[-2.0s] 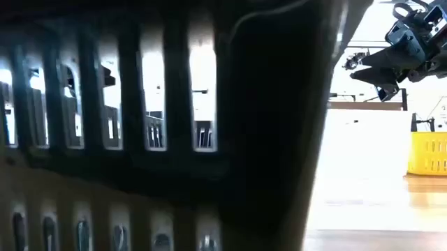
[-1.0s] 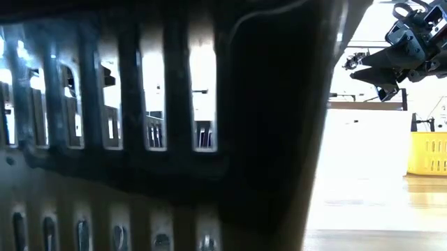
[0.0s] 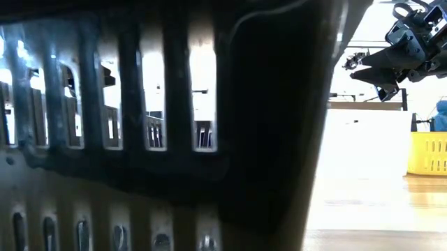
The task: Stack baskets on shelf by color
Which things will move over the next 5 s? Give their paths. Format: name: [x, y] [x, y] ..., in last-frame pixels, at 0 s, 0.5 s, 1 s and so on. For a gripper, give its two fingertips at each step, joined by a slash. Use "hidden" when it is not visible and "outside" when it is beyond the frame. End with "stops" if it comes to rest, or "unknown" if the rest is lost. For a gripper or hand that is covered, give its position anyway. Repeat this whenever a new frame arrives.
robot's left gripper: [120, 72]/[115, 65] [120, 72]/[115, 65] [119, 72]/[113, 64] [128, 55]/[124, 46] [130, 49]/[131, 38] [134, 8]/outside [165, 1]/outside [185, 60]/[185, 59] [184, 111]/[182, 113] [180, 125]/[178, 129] [177, 143]/[175, 146]

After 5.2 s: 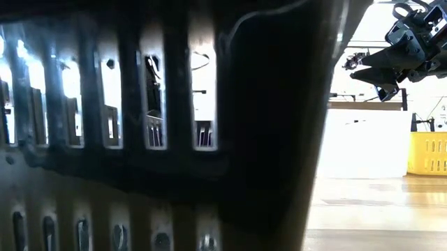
robot's left gripper: [176, 144]/[176, 144] [183, 116]/[183, 116] [195, 24]/[195, 24] outside [235, 4]/[235, 4] [257, 20]/[257, 20] [262, 54]/[262, 54] [260, 68]/[260, 68] [256, 73]/[256, 73] stops

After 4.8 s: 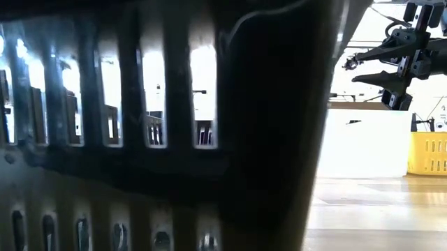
robot's left gripper: [256, 73]/[256, 73] [254, 74]/[254, 74] [253, 74]/[255, 74] [254, 73]/[256, 73] [266, 60]/[268, 59] [252, 10]/[255, 7] outside outside outside [177, 5]/outside [177, 4]/outside
robot's right gripper: [355, 62]/[353, 79] [355, 62]/[353, 79] [355, 62]/[353, 79] [355, 62]/[353, 79] [355, 61]/[353, 78] [354, 27]/[348, 45] [349, 3]/[344, 22] [343, 6]/[341, 25] [365, 23]/[360, 44] [371, 84]/[360, 96] [379, 141]/[367, 145]

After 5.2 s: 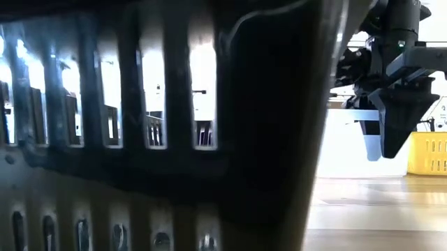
white plastic basket: [359, 143] [366, 127] [366, 102] [355, 64] hidden hidden hidden hidden hidden hidden hidden
robot's right gripper: [384, 156]/[372, 157] [382, 145]/[381, 145] [379, 74]/[379, 74] [362, 17]/[362, 17] outside [340, 17]/[340, 17] [337, 62]/[337, 62] [332, 81]/[332, 81] [329, 89]/[329, 89] [325, 89]/[325, 89] [326, 89]/[324, 89]

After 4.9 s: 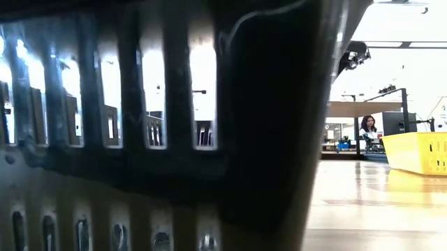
robot's left gripper: [177, 4]/outside [177, 4]/outside [177, 4]/outside [177, 5]/outside [155, 43]/[159, 41] [115, 64]/[121, 65] [84, 94]/[92, 95] [74, 114]/[82, 116] [76, 118]/[84, 119] [71, 127]/[79, 129] [70, 141]/[78, 143]
robot's right gripper: [326, 89]/[324, 89] [326, 88]/[324, 88] [323, 74]/[321, 74] [323, 57]/[322, 58] [319, 42]/[319, 43] [319, 40]/[318, 41] [312, 37]/[311, 39] [309, 36]/[308, 38] stops

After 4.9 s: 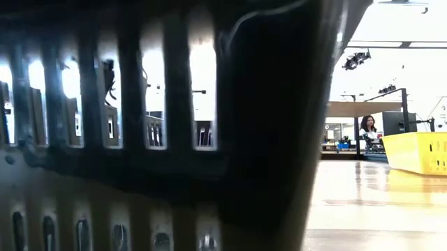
yellow plastic basket: hidden hidden [122, 115] [137, 74] [152, 49] [172, 61] [185, 69] [187, 69] [193, 67] [206, 64] [208, 64]
robot's left gripper: [68, 139]/[76, 141] [81, 136]/[81, 136] [100, 113]/[100, 113] [129, 75]/[129, 75] [151, 47]/[151, 47] [166, 55]/[166, 55] [163, 69]/[163, 69] [162, 69]/[162, 69] [173, 64]/[173, 64] [185, 57]/[185, 57] [189, 57]/[190, 56]
robot's right gripper: [308, 35]/[307, 36] [305, 33]/[303, 35] [297, 24]/[295, 27] outside outside outside [237, 5]/[227, 9] [210, 19]/[204, 20] [211, 32]/[206, 32] [222, 46]/[217, 47] [222, 48]/[222, 48]

